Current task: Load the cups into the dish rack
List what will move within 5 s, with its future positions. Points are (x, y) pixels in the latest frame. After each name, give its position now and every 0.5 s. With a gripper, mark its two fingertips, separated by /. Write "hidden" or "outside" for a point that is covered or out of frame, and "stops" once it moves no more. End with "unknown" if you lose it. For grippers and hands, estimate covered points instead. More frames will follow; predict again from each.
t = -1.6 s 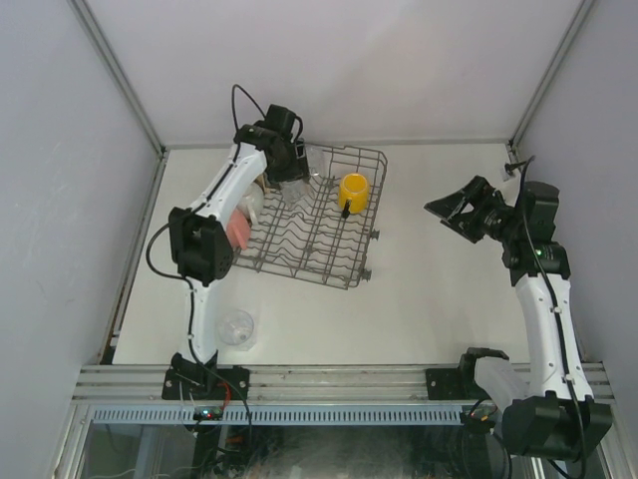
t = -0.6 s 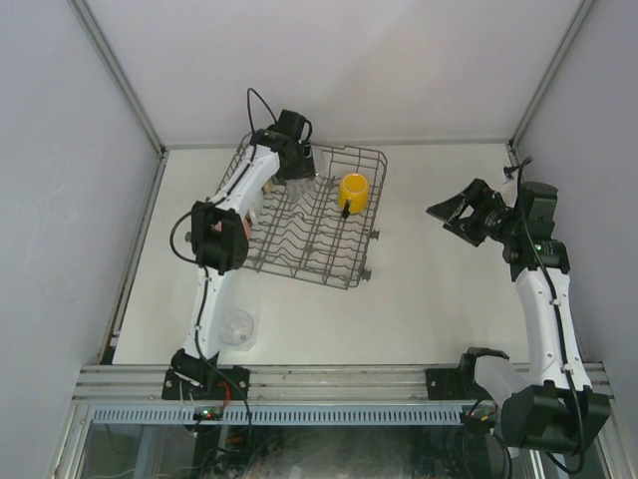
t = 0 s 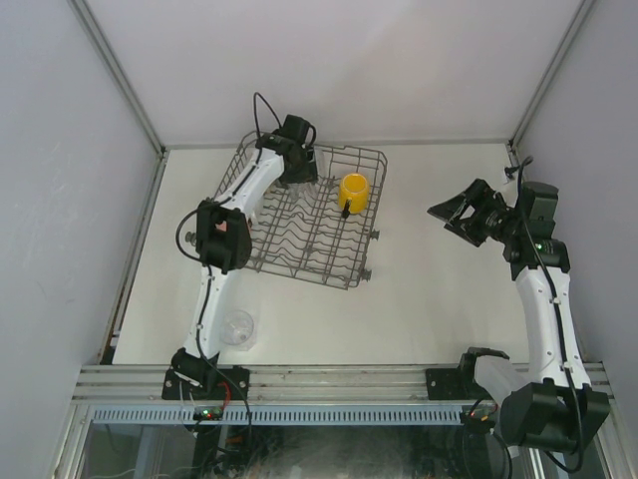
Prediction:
clear glass cup: (237, 329) (237, 329) (237, 329) (237, 329) (237, 329) (237, 329) (242, 324) (292, 273) (336, 207) (332, 188) (328, 179)
robot's left gripper: (291, 187)/(313, 183) (288, 189)/(317, 185) (265, 171)/(299, 164) (200, 206)/(237, 192) (181, 230)/(216, 213) (180, 237)/(215, 219) (177, 242)/(212, 224) (218, 241)/(246, 222) (285, 209)/(292, 183) (313, 196)/(312, 166) (325, 191)/(319, 160)
robot's right gripper: (431, 210)/(445, 223) (426, 213)/(441, 225) (363, 239)/(384, 243) (279, 282)/(302, 278) (255, 327)/(276, 318) (247, 322)/(266, 315) (257, 320)/(258, 320) (308, 278)/(308, 278) (354, 214)/(354, 214) (351, 193)/(351, 193) (348, 189)/(348, 189)

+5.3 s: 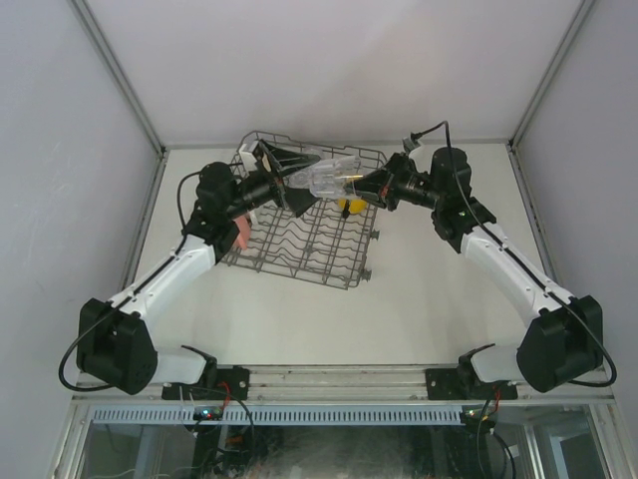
clear glass cup: (326, 178) (326, 175) (316, 177) (294, 191) (284, 201) (285, 205) (288, 210) (291, 216) (293, 218) (293, 218) (301, 216)
robot's left gripper: (326, 190)/(320, 158) (327, 186)/(323, 163) (313, 186)/(313, 164) (283, 196)/(300, 180) (271, 201)/(295, 193) (272, 204)/(295, 199) (278, 212)/(301, 207) (279, 212)/(302, 209) (278, 216)/(309, 211) (256, 181)/(292, 171) (232, 199)/(268, 187)
robot's right gripper: (345, 189)/(345, 189) (341, 188)/(341, 188) (358, 199)/(365, 209) (401, 218)/(414, 227) (411, 220)/(423, 229) (418, 220)/(430, 230) (419, 220)/(431, 230) (419, 222)/(431, 232) (410, 227)/(422, 237) (377, 242)/(393, 249) (358, 244)/(369, 246)

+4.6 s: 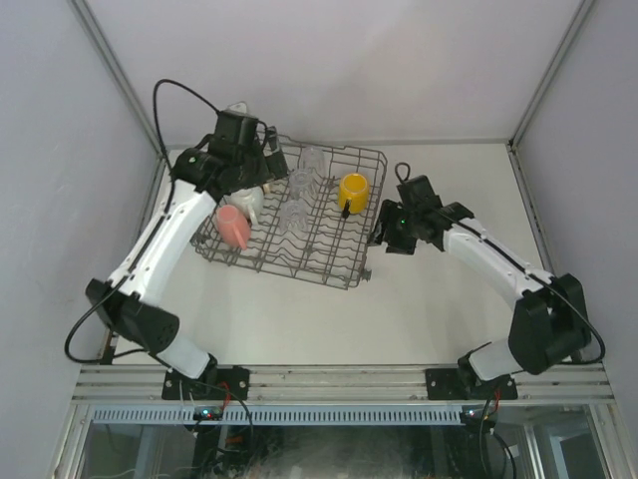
clear glass cup: (303, 187) (308, 186) (313, 185) (326, 181) (335, 177) (342, 175) stops
clear glass cup: (293, 218) (304, 216) (314, 214) (328, 209) (336, 205) (342, 203) stops
grey wire dish rack: (296, 210) (305, 209) (314, 208) (327, 204) (335, 200) (341, 197) stops
yellow mug: (353, 194) (358, 188) (363, 182) (374, 177) (383, 175) (390, 174) stops
pink mug: (233, 227) (245, 231) (257, 236) (272, 233) (279, 226) (284, 222) stops
white mug: (247, 200) (254, 203) (262, 207) (274, 203) (283, 198) (289, 194) stops
beige mug: (262, 168) (265, 171) (267, 174) (278, 171) (288, 165) (295, 161) stops
clear glass cup: (312, 163) (313, 162) (314, 161) (324, 157) (335, 153) (343, 151) stops
robot's left gripper: (249, 182)/(285, 170) (227, 203)/(264, 190) (214, 204)/(250, 189) (221, 199)/(256, 185) (215, 197)/(249, 184) (160, 233)/(198, 219) (172, 277)/(208, 268) (168, 279)/(203, 267) stops
robot's right gripper: (369, 244)/(385, 249) (362, 245)/(368, 246) (382, 230)/(382, 230) (418, 220)/(420, 220) (425, 195)/(445, 202) (409, 208)/(444, 217) (422, 224)/(457, 232) (422, 262)/(456, 260) (436, 274)/(471, 271) (439, 268)/(474, 266) (442, 267)/(478, 266)

